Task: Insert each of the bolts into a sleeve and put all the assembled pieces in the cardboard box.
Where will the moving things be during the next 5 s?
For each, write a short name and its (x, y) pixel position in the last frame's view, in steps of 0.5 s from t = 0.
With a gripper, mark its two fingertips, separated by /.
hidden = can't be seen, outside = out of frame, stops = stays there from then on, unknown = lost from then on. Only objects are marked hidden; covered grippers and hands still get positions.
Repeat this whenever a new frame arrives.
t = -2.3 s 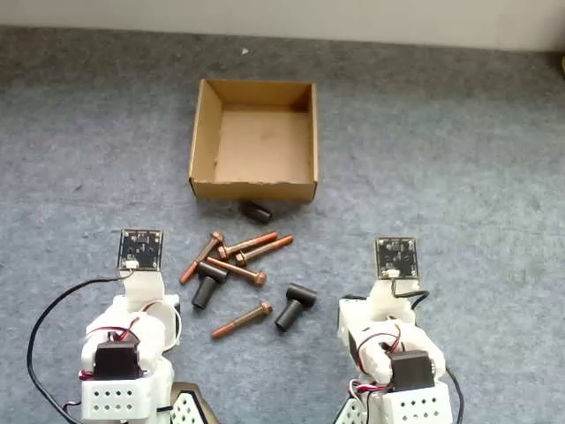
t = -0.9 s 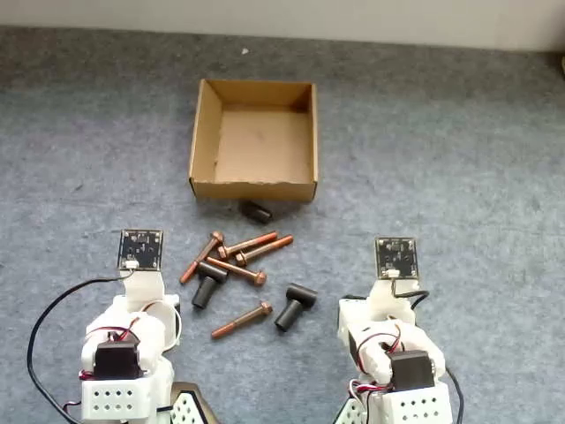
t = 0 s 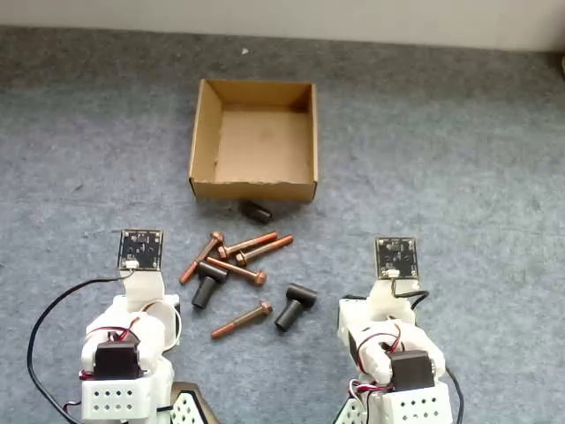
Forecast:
black sleeve: (301, 294) (301, 294) (301, 294) (301, 294) hidden hidden hidden hidden (389, 220) stops
black sleeve: (289, 315) (289, 315) (289, 315) (287, 314) (282, 310) (282, 327) stops
left gripper: (143, 305)/(150, 305) (142, 293)/(152, 294) (133, 283)/(151, 287) (119, 284)/(146, 286) (111, 284)/(150, 283) (111, 284)/(150, 283) (111, 284)/(150, 283) (150, 282)/(186, 293) (188, 280)/(222, 303) (219, 295)/(243, 318) (240, 298)/(253, 313)
right gripper: (357, 298)/(365, 298) (354, 267)/(363, 264) (332, 275)/(346, 266) (292, 299)/(315, 281) (283, 307)/(309, 284) (298, 303)/(315, 289) (299, 298)/(315, 284) (335, 263)/(353, 257) (371, 228)/(391, 229) (379, 223)/(398, 226) (379, 225)/(398, 228)

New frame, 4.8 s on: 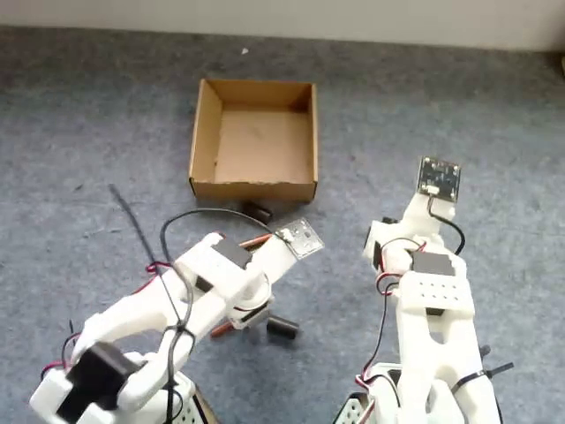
black sleeve: (389, 224) (389, 224) (358, 221) (326, 218) (268, 232) (251, 235) hidden (252, 236) (251, 235) (250, 234) (270, 233)
copper bolt: (241, 319) hidden hidden (210, 191) (210, 177) (231, 191) (240, 208) (237, 204) (243, 205) (242, 216) (268, 227)
left gripper: (237, 307)/(253, 328) (245, 284)/(252, 291) (223, 235)/(236, 239) (202, 185)/(221, 187) (200, 173)/(222, 173) (219, 187)/(245, 188) (227, 203)/(256, 206) (224, 196)/(252, 199) (225, 193)/(253, 197) (210, 190)/(243, 199) (152, 208)/(185, 208)
right gripper: (379, 225)/(398, 228) (379, 225)/(398, 228) (346, 223)/(367, 223) (313, 221)/(335, 218) (255, 243)/(277, 226) (238, 247)/(260, 224) (239, 247)/(260, 224) (240, 247)/(261, 224) (239, 247)/(261, 225) (238, 247)/(259, 225) (258, 237)/(280, 224)

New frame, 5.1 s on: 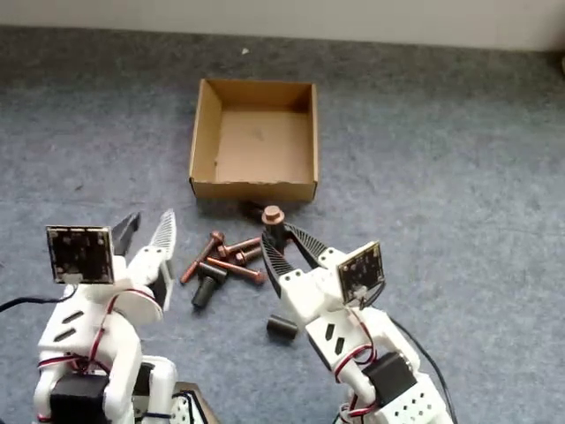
black sleeve: (275, 233) (286, 224) (266, 131) (263, 135) (267, 146) (271, 158) (273, 164) stops
black sleeve: (282, 327) (282, 327) (282, 327) (282, 327) hidden hidden hidden hidden hidden (361, 234) (361, 234)
copper bolt: (275, 230) (286, 222) (266, 129) (263, 135) (267, 146) (271, 156) (273, 163) stops
left gripper: (139, 213)/(170, 210) (110, 278)/(139, 276) (108, 291)/(145, 290) (108, 291)/(145, 290) (108, 291)/(145, 290) (108, 291)/(145, 290) (108, 291)/(145, 290) (108, 291)/(145, 290) (122, 270)/(158, 272) (137, 248)/(171, 254) (177, 243)/(206, 258)
right gripper: (263, 234)/(285, 223) (275, 227)/(298, 217) (254, 140)/(277, 133) (260, 144)/(276, 139) (264, 213)/(283, 203) (268, 282)/(289, 267) (272, 327)/(292, 309) (278, 335)/(290, 318) (313, 284)/(329, 278) (349, 232)/(369, 238) (349, 232)/(369, 238)

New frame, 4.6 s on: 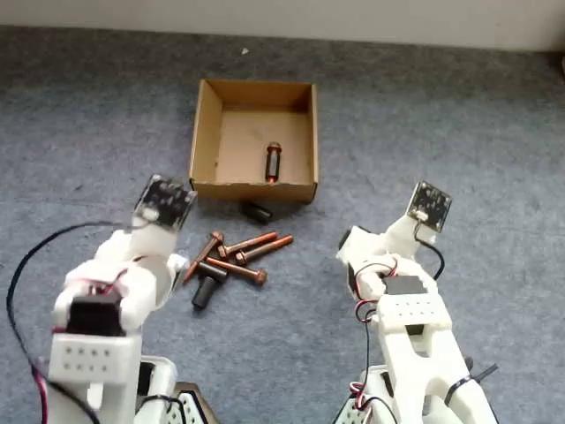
black sleeve: (361, 234) (361, 234) (361, 235) (354, 235) (328, 245) (285, 255) (251, 262) (249, 263) (247, 265) (261, 252) (274, 238)
copper bolt: (202, 257) (202, 257) (202, 257) (203, 241) hidden hidden (224, 219) (231, 223) (234, 221) (248, 210) (261, 198)
left gripper: (150, 248)/(183, 261) (184, 241)/(212, 258) (193, 247)/(211, 261) (200, 236)/(209, 244) (186, 203)/(198, 208) (200, 206)/(218, 209) (212, 208)/(237, 211) (220, 211)/(245, 214) (221, 212)/(246, 216) (227, 213)/(255, 221) (225, 214)/(256, 224)
right gripper: (349, 232)/(369, 238) (349, 232)/(369, 238) (349, 233)/(369, 239) (342, 233)/(362, 238) (317, 242)/(338, 244) (274, 258)/(293, 246) (239, 271)/(257, 247) (237, 272)/(254, 247) (236, 274)/(253, 249) (249, 258)/(267, 238) (261, 241)/(281, 226)

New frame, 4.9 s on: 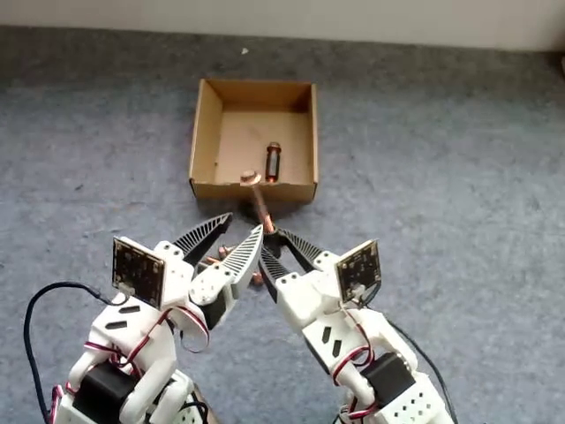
black sleeve: (273, 164) (273, 164) (273, 164) (273, 164) (273, 164) (273, 164) hidden hidden hidden hidden (290, 171)
black sleeve: (273, 241) (280, 225) (287, 210) (294, 197) (292, 190) (269, 157) (259, 145) (257, 147) (264, 151) (273, 156) (281, 160)
copper bolt: (273, 163) (273, 163) (273, 163) (273, 163) (273, 163) (273, 163) hidden hidden hidden hidden (292, 170)
copper bolt: (260, 201) (269, 185) (278, 168) (288, 161) (293, 183) (269, 153) (258, 143) (257, 147) (260, 153) (264, 161) (267, 167)
left gripper: (232, 214)/(262, 225) (199, 213)/(230, 220) (165, 212)/(199, 215) (132, 218)/(167, 216) (108, 248)/(143, 240) (110, 259)/(147, 254) (111, 264)/(149, 259) stops
right gripper: (260, 245)/(279, 229) (266, 227)/(289, 212) (271, 209)/(299, 196) (276, 194)/(308, 183) (275, 185)/(308, 176) (255, 158)/(281, 148) (249, 148)/(272, 141) (252, 151)/(276, 147) (249, 175)/(274, 166) (245, 203)/(271, 187) (242, 227)/(269, 205)

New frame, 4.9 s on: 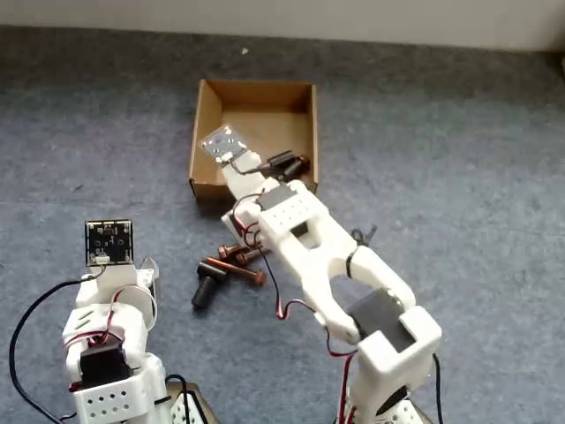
copper bolt: (264, 250) (265, 252) (267, 254) (267, 254) (267, 254) (267, 254) (267, 254) (267, 254) (267, 254) (271, 252) (277, 249)
left gripper: (111, 264)/(149, 259) (112, 265)/(150, 260) (112, 266)/(150, 261) (112, 266)/(150, 261) (114, 266)/(152, 261) (121, 253)/(159, 255) (147, 242)/(181, 255) (194, 244)/(217, 272) (230, 252)/(241, 289) (246, 253)/(252, 285) (252, 255)/(256, 271)
right gripper: (242, 226)/(269, 204) (244, 228)/(267, 209) (251, 237)/(271, 221) (277, 274)/(295, 260) (295, 313)/(313, 299) (301, 291)/(319, 280) (326, 257)/(346, 253) (354, 233)/(375, 235) (359, 232)/(379, 236) stops

